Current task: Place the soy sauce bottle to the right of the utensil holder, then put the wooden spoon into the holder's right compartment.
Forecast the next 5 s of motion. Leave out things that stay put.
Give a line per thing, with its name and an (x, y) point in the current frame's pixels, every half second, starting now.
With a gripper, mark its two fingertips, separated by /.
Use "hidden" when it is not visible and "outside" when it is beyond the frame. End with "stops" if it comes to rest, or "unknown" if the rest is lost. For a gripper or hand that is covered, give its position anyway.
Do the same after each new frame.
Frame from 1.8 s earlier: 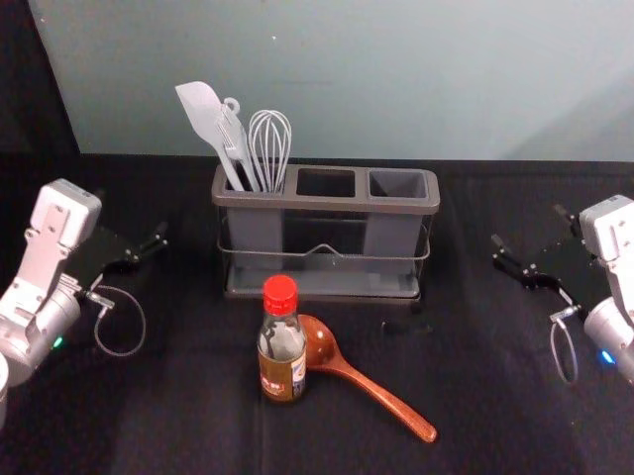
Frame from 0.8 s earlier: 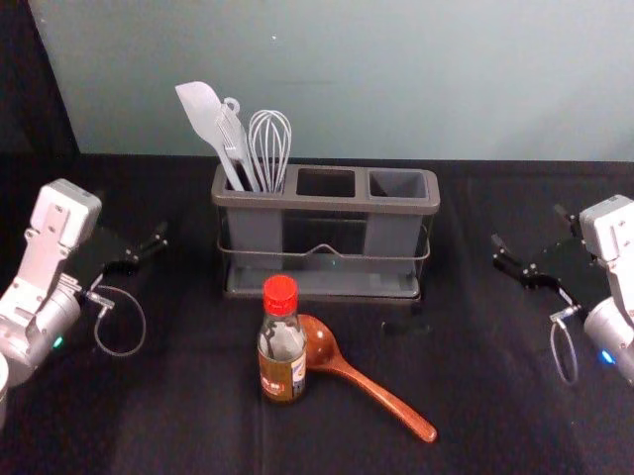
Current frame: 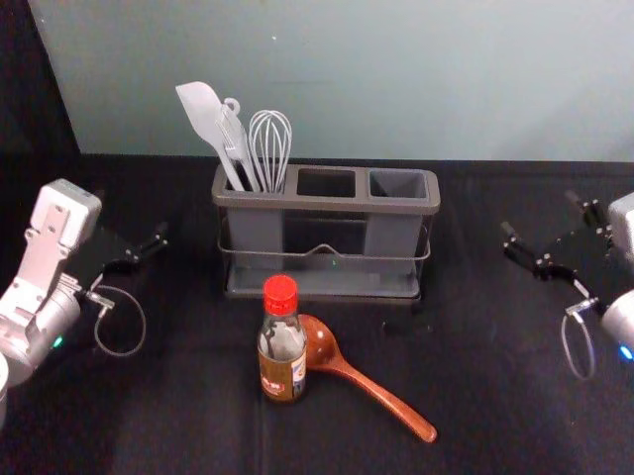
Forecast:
soy sauce bottle with red cap: (281, 343) (281, 343) (281, 343) (281, 343) (281, 343) (281, 343) (281, 343) (281, 343) (281, 345) (283, 342) (313, 327)
robot's right gripper: (505, 229)/(565, 199) (513, 247)/(572, 213) (433, 313)/(475, 264) (343, 337)/(378, 280) (312, 350)/(346, 288) (275, 350)/(309, 286) (258, 336)/(293, 275) (258, 333)/(291, 275) (265, 319)/(284, 286) (268, 315)/(282, 291) (297, 297)/(312, 270)

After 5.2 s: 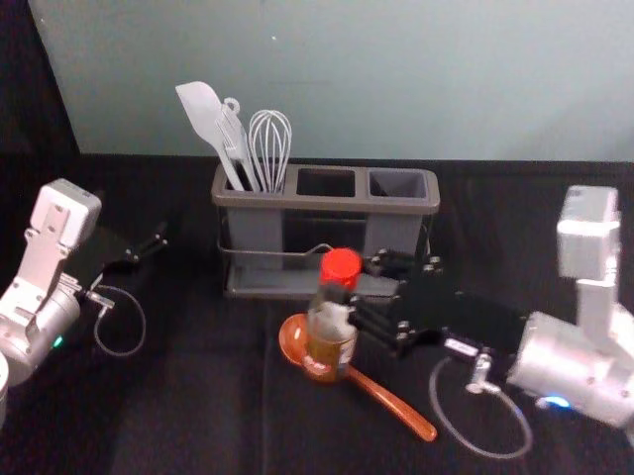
soy sauce bottle with red cap: (332, 319) (429, 305) (514, 282) (515, 250) (487, 237) (480, 235) (473, 234) stops
robot's right gripper: (327, 291)/(342, 265) (458, 271)/(474, 247) (526, 249)/(544, 230) (524, 216)/(543, 202) (493, 200)/(511, 187) (475, 191)/(493, 179) (474, 196)/(492, 185) (473, 197)/(491, 186) (463, 204)/(500, 179) (460, 207)/(505, 177) (473, 195)/(521, 162)

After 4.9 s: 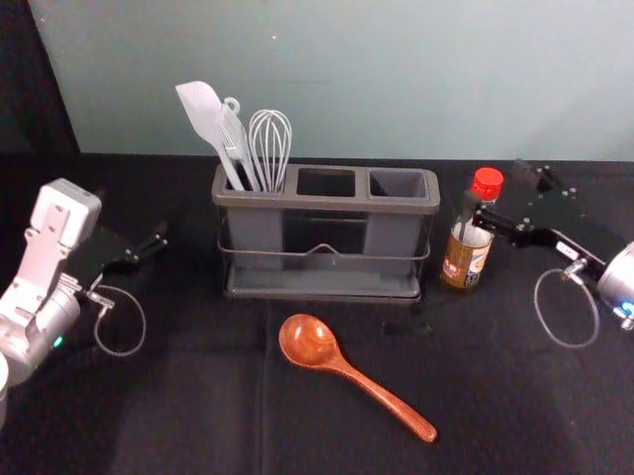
wooden spoon: (349, 371) (349, 371) (349, 371) (349, 371) (349, 371) (349, 371) (349, 371) (349, 371) (349, 371) (347, 366) (343, 331)
robot's right gripper: (466, 200)/(514, 168) (474, 204)/(525, 162) (394, 277)/(436, 224) (306, 336)/(347, 285) (281, 361)/(319, 309) (282, 362)/(320, 312) (282, 365)/(320, 315) (283, 369)/(321, 320) (284, 367)/(319, 321) (285, 365)/(317, 323) (277, 321)/(311, 277)

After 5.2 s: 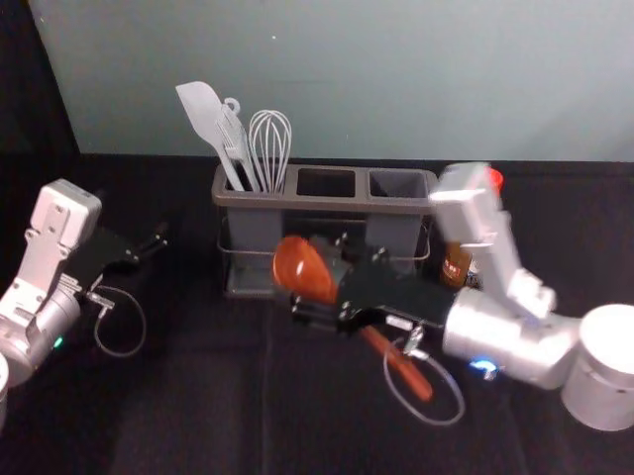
wooden spoon: (342, 309) (393, 206) (398, 122) (371, 75) (363, 86) (360, 98) (371, 121) (383, 145) (391, 167) (391, 180) (389, 183)
robot's right gripper: (277, 296)/(311, 248) (344, 185)/(380, 131) (348, 84)/(396, 43) (319, 39)/(368, 6) (304, 47)/(352, 16) (309, 63)/(355, 32) (328, 86)/(374, 54) (351, 120)/(395, 87) (366, 137)/(408, 107) (369, 155)/(410, 125) (367, 157)/(414, 123)

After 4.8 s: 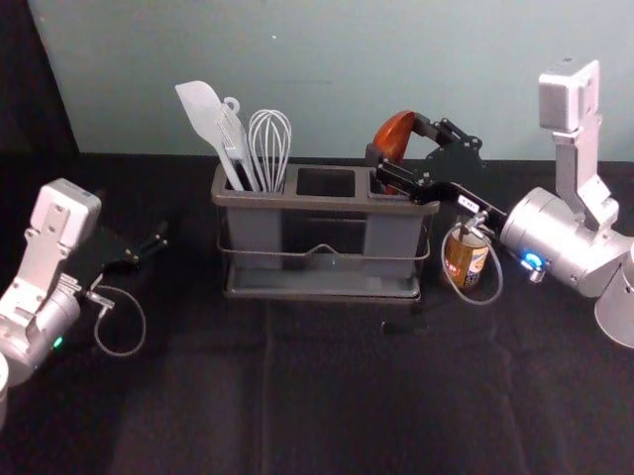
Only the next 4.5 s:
wooden spoon: (391, 183) (385, 184) (378, 185) stops
robot's right gripper: (369, 155)/(411, 125) (366, 157)/(415, 122) (372, 148)/(424, 112) (423, 135)/(481, 102) (513, 170)/(580, 145) (548, 220)/(615, 204) (524, 251)/(586, 236) (518, 257)/(581, 240) stops

